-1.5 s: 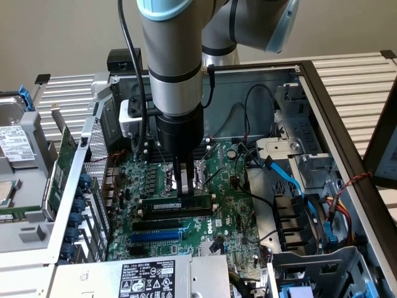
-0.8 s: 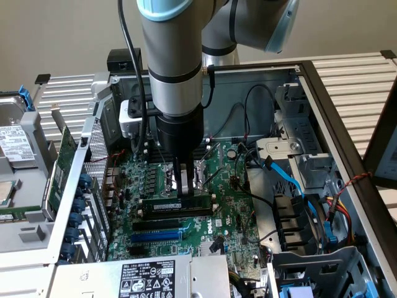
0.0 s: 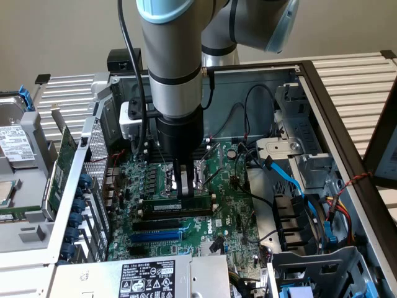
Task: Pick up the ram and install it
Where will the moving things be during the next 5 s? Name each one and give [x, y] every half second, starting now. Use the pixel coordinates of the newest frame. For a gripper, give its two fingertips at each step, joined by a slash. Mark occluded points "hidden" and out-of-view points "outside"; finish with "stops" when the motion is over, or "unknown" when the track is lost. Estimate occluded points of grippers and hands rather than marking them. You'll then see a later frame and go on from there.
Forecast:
black robot gripper: [186, 205]/[186, 202] [186, 207]/[186, 201] [186, 207]/[185, 199] [185, 204]/[185, 197] [185, 201]/[184, 195] [184, 200]/[184, 195] [183, 200]/[183, 196] [182, 199]/[182, 196] [180, 199]/[180, 196] [177, 198]/[177, 196] [176, 198]/[176, 196]

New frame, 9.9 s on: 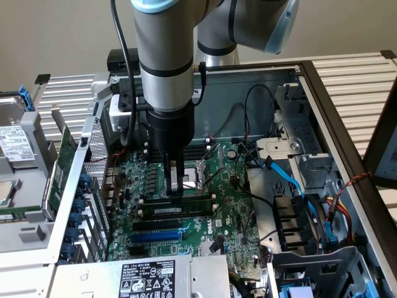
black robot gripper: [176, 204]/[176, 202] [176, 205]/[176, 203] [176, 202]/[176, 200] [175, 194]/[175, 192] [175, 188]/[175, 186] stops

